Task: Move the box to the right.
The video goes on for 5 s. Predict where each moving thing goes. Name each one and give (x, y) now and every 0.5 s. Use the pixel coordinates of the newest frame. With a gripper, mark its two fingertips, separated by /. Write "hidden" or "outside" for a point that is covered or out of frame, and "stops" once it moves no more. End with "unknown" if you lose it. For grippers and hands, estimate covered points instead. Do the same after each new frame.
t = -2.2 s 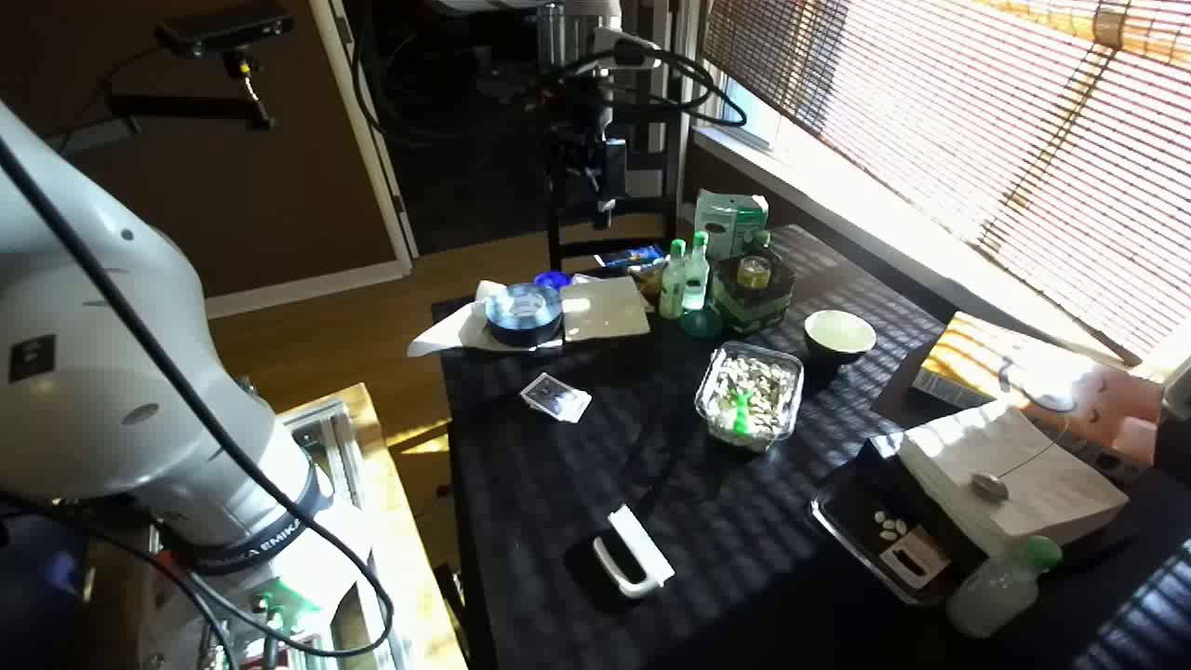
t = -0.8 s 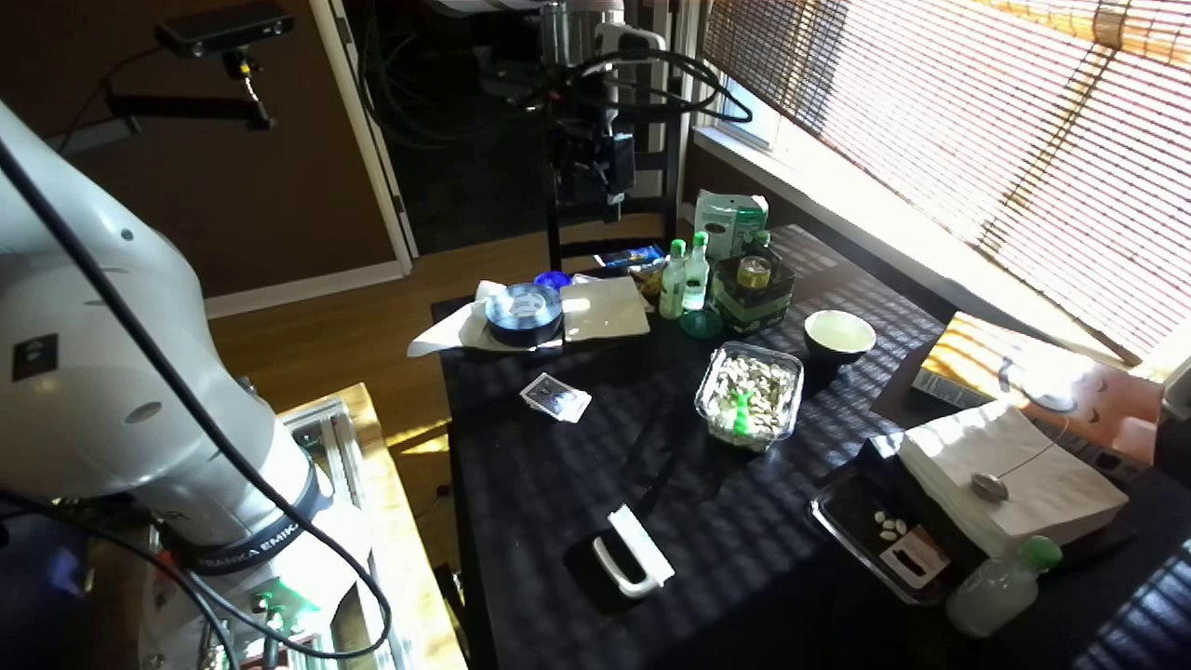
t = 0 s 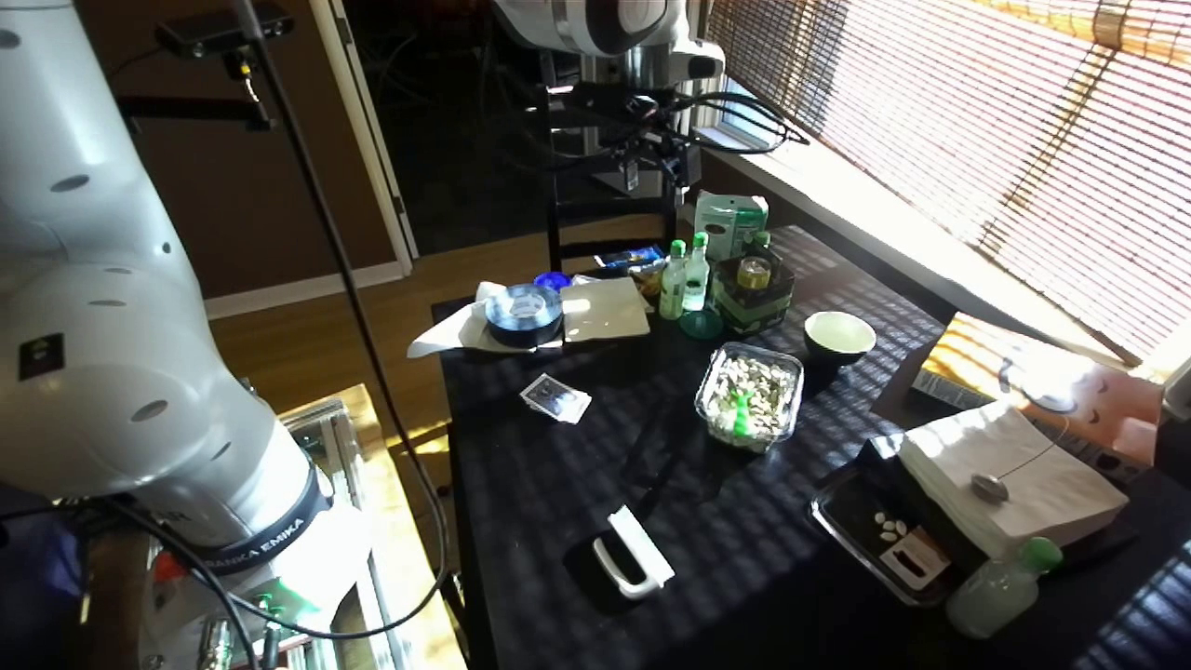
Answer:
gripper: (677, 205)/(635, 187) (707, 192)/(659, 176) (710, 191)/(659, 176) (727, 189)/(673, 182) (749, 201)/(698, 200) (768, 212)/(718, 212) (775, 231)/(729, 238) (777, 239)/(731, 247) (781, 239)/(736, 246) (778, 248)/(746, 252) (766, 253)/(759, 254)

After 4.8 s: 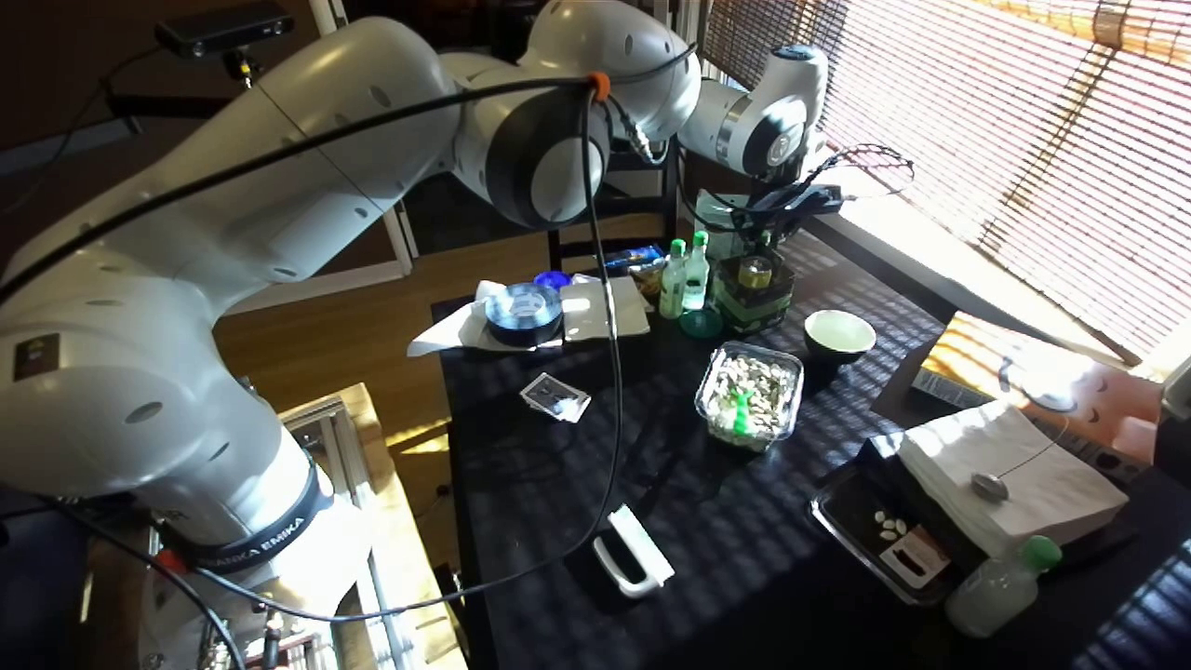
green cardboard drinks box: (752, 292) (754, 292) (764, 270) (777, 247) (772, 237) (784, 252) (833, 271) (853, 304) (850, 354) (833, 406) (806, 453)
gripper: (773, 252)/(756, 254) (759, 254)/(758, 254) (761, 233)/(760, 234) (783, 203)/(782, 203) (781, 186)/(780, 186) (784, 208)/(782, 208) (848, 220)/(846, 220) (872, 249)/(870, 249) (872, 291)/(870, 290) (856, 353)/(853, 352) (826, 399)/(825, 397)

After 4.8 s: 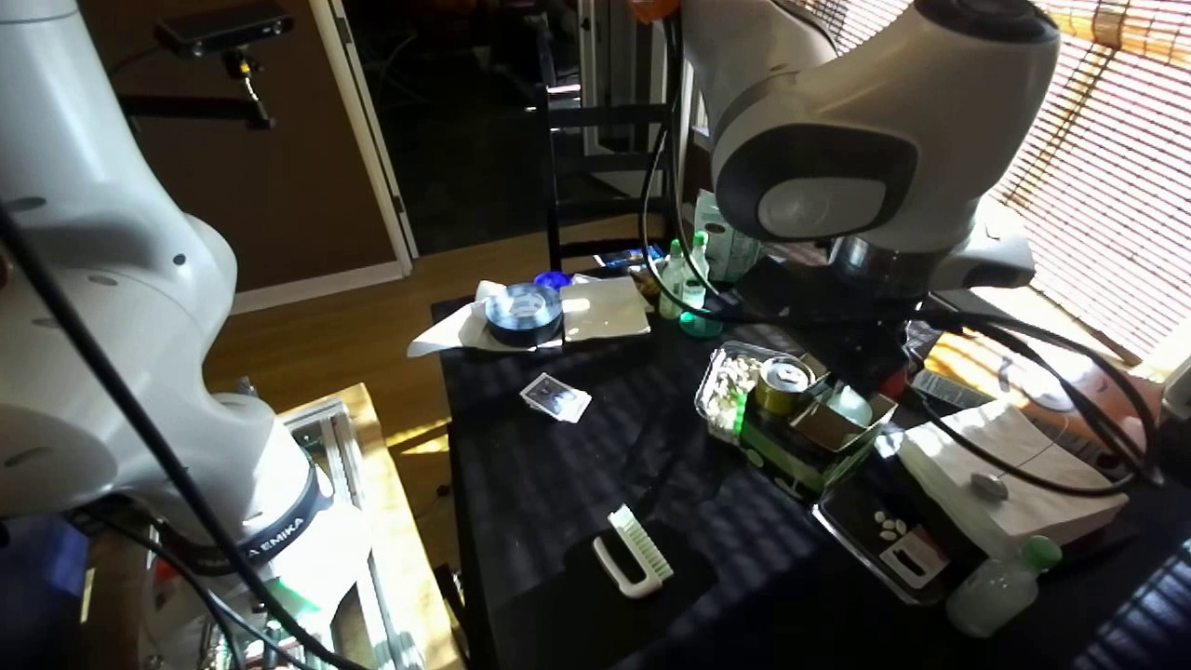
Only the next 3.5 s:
green cardboard drinks box: (815, 434) (794, 480) (785, 499) (779, 503) stops
gripper: (836, 382)/(834, 380) (825, 430)/(824, 429) (813, 447)/(811, 446) (804, 454)/(803, 452) (809, 458)/(807, 456) (809, 462)/(807, 461) (832, 467)/(809, 439) (878, 342)/(817, 303)

